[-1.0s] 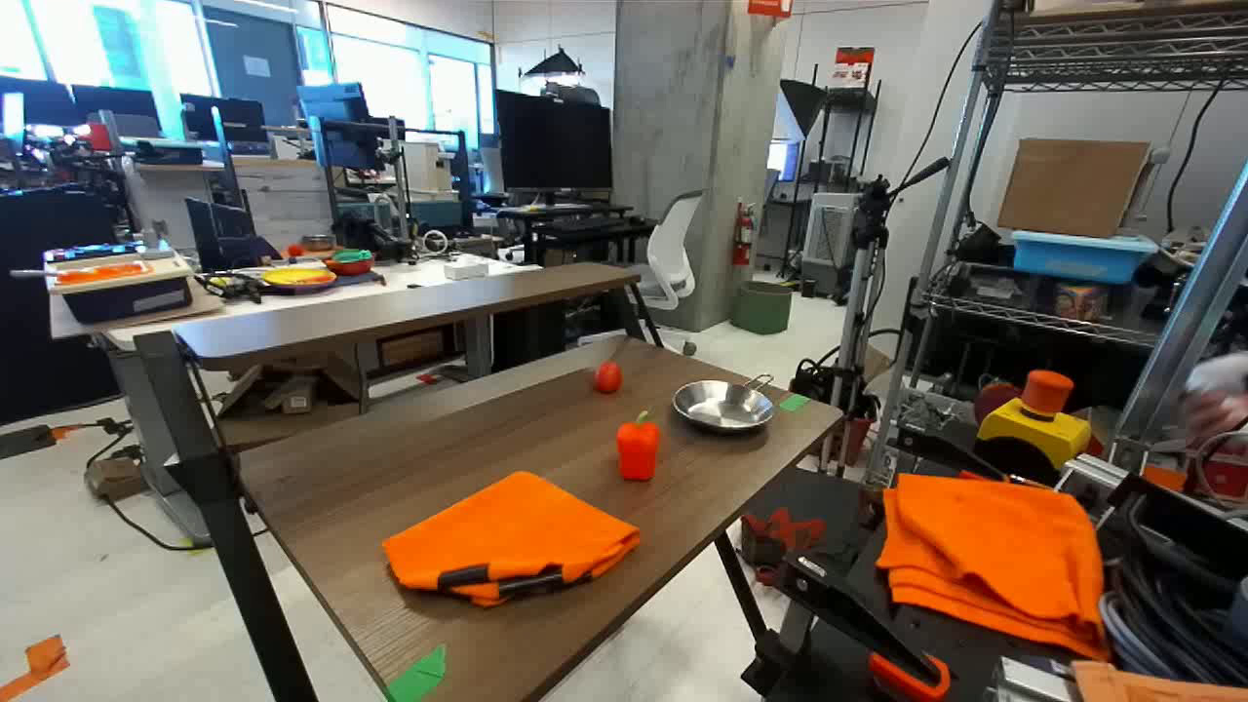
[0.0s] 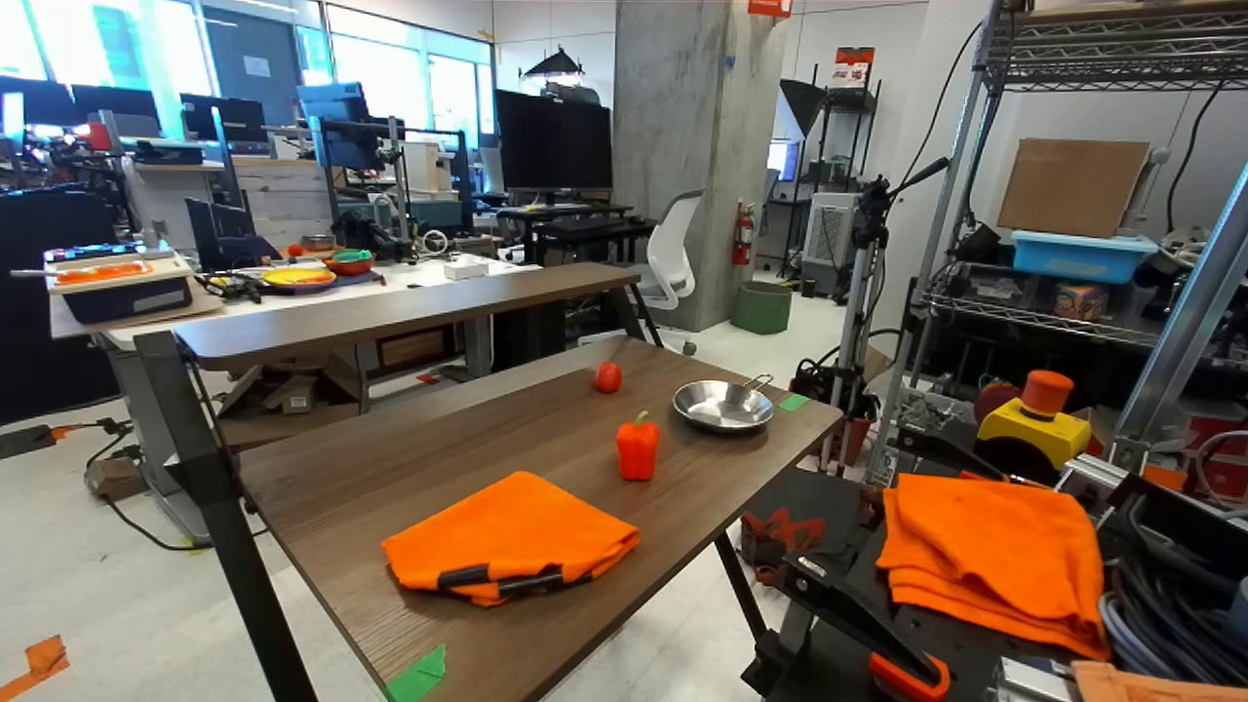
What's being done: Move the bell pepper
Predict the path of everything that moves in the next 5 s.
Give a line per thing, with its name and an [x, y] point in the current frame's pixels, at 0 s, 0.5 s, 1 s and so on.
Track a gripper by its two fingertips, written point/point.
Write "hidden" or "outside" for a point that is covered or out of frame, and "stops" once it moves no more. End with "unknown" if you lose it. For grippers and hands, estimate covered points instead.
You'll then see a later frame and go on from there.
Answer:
red-orange bell pepper: [638, 449] [638, 449] [638, 449] [638, 449] [638, 449] [638, 449] [635, 445] [618, 418] [600, 391] [575, 339] [572, 357]
gripper: outside [955, 21]/outside [795, 164]/[725, 159] [722, 269]/[647, 281] [689, 335]/[613, 357] [678, 376]/[606, 407] [677, 405]/[609, 442] [672, 427]/[618, 459] [647, 410]/[608, 431] [599, 317]/[557, 327] [595, 340]/[557, 350]

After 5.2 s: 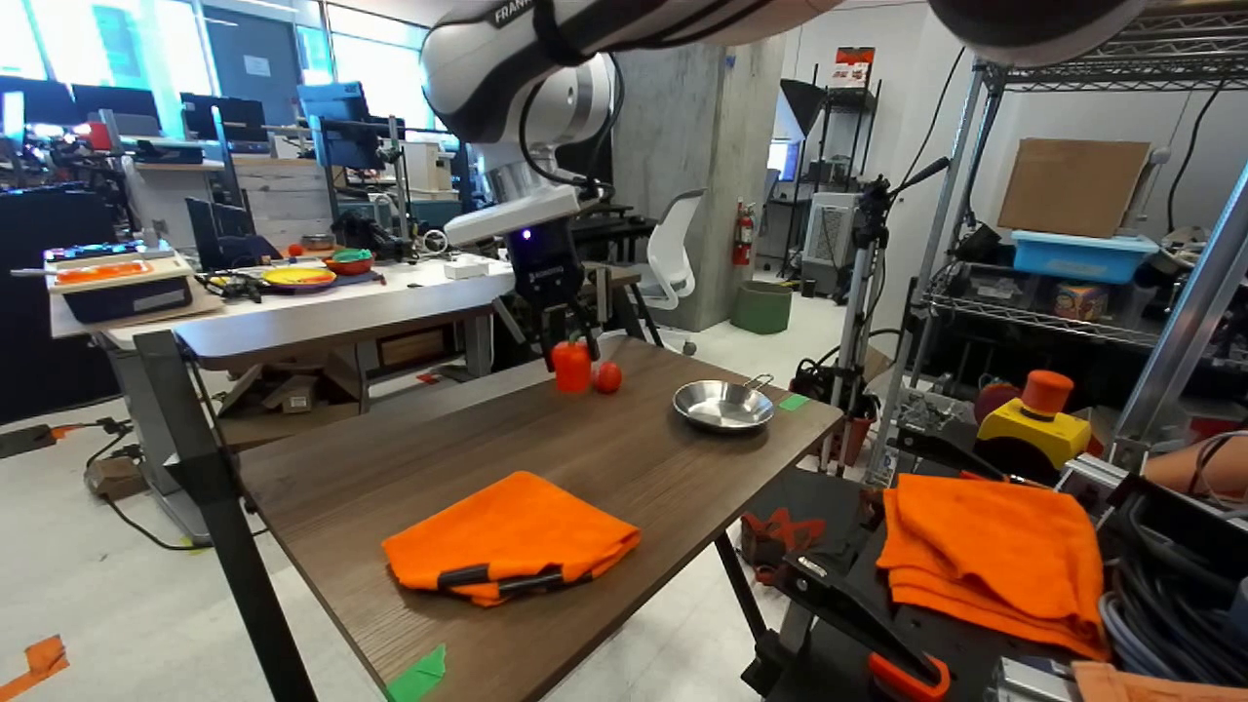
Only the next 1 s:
red-orange bell pepper: [571, 365] [580, 385] [591, 404]
gripper: [595, 359]/[558, 369] [603, 379]/[568, 387] [612, 399]/[578, 407]

